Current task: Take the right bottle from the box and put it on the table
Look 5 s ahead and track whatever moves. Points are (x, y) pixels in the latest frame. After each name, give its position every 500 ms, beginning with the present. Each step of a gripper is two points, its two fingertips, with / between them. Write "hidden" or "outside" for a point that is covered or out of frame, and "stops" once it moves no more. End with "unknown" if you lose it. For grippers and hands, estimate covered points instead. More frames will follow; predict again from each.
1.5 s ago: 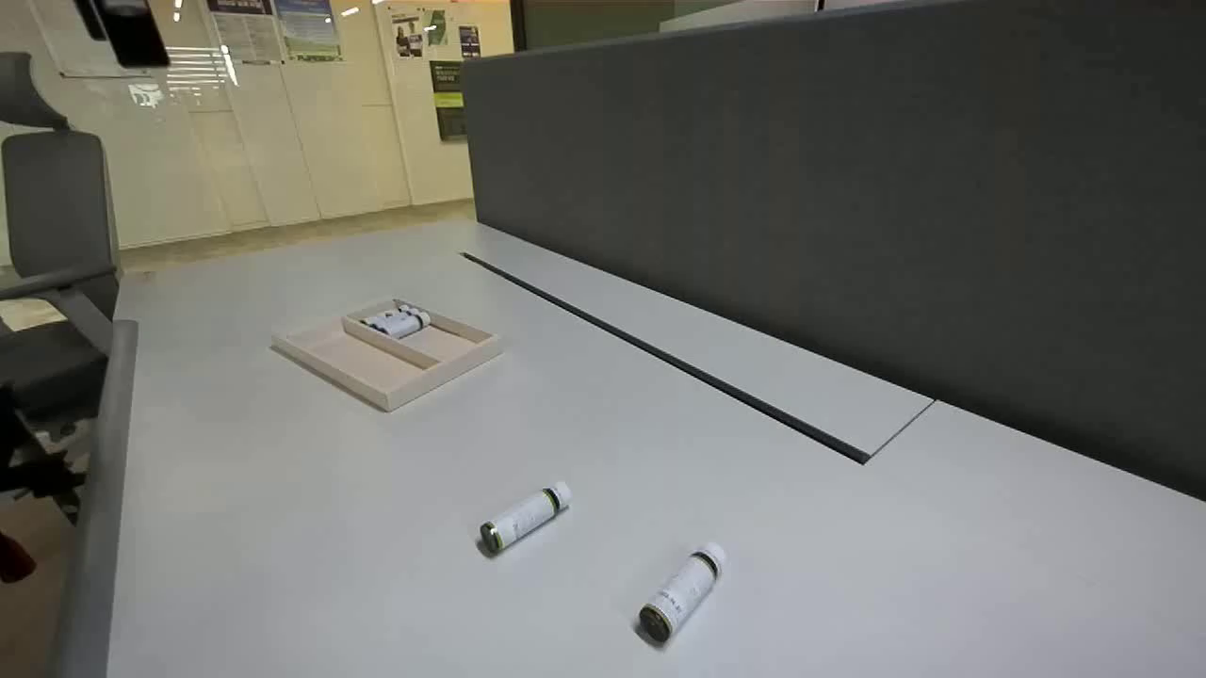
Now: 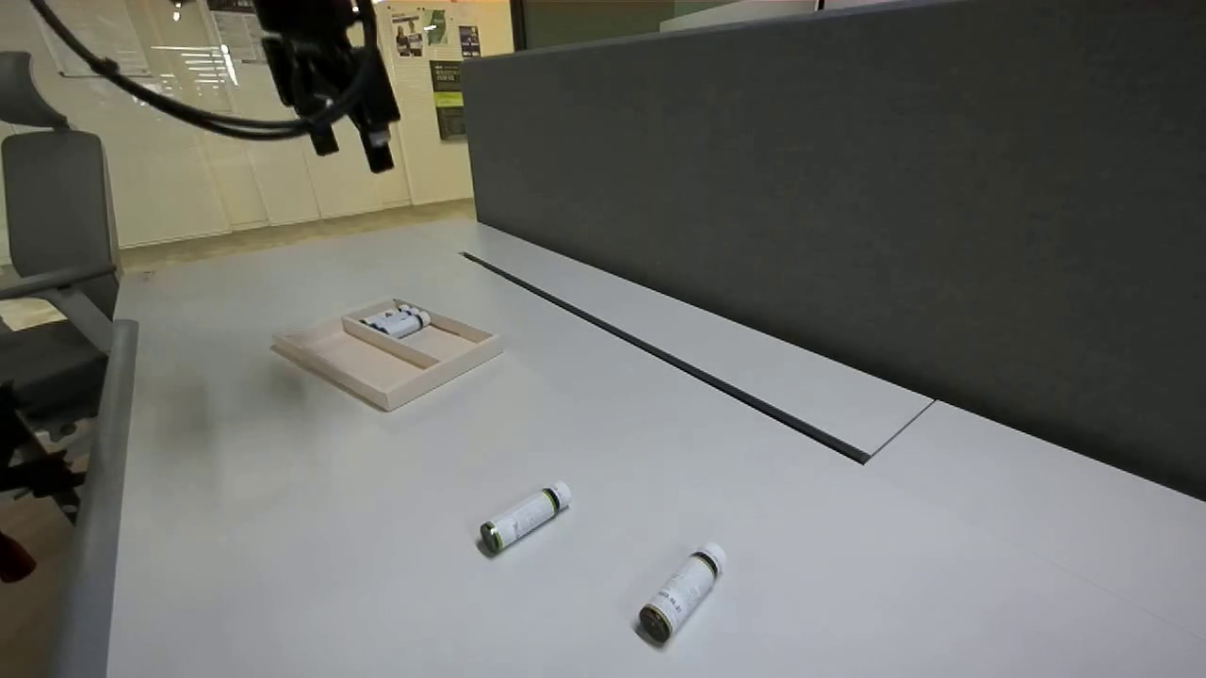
small white bottle: (403, 324) (403, 324) (403, 324) (403, 324) (403, 324) (403, 324) (403, 324) (403, 324) (413, 326) (416, 326) (430, 308)
gripper: (383, 168)/(331, 153) (402, 258)/(352, 243) (405, 248)/(355, 234) (438, 283)/(391, 267) (442, 313)/(398, 297) (440, 324)/(396, 308) (440, 336)/(397, 319) (442, 338)/(398, 323) (443, 338)/(407, 326) (434, 338)/(420, 334) (442, 317)/(429, 313)

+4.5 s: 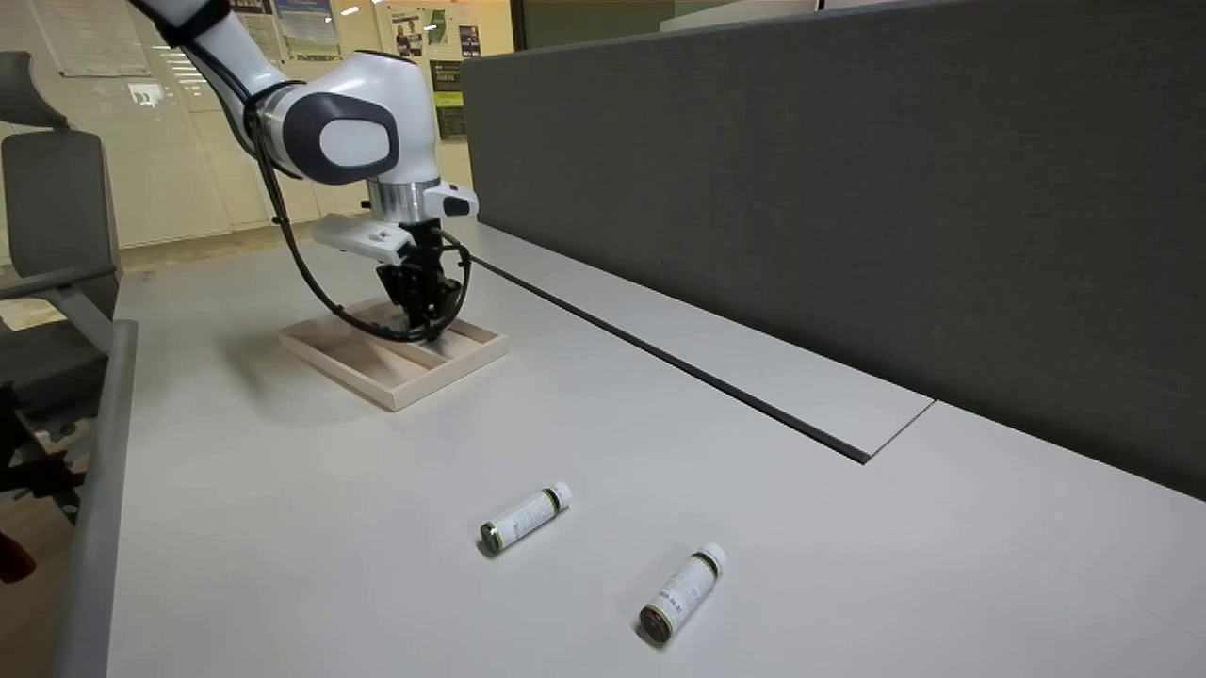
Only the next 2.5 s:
small white bottle: (416, 326) (431, 306) (455, 308) (482, 376) (486, 407) (484, 422)
gripper: (433, 338)/(420, 334) (443, 314)/(430, 310) (469, 303)/(456, 298) (496, 380)/(482, 373) (499, 426)/(485, 417) (507, 410)/(474, 391)

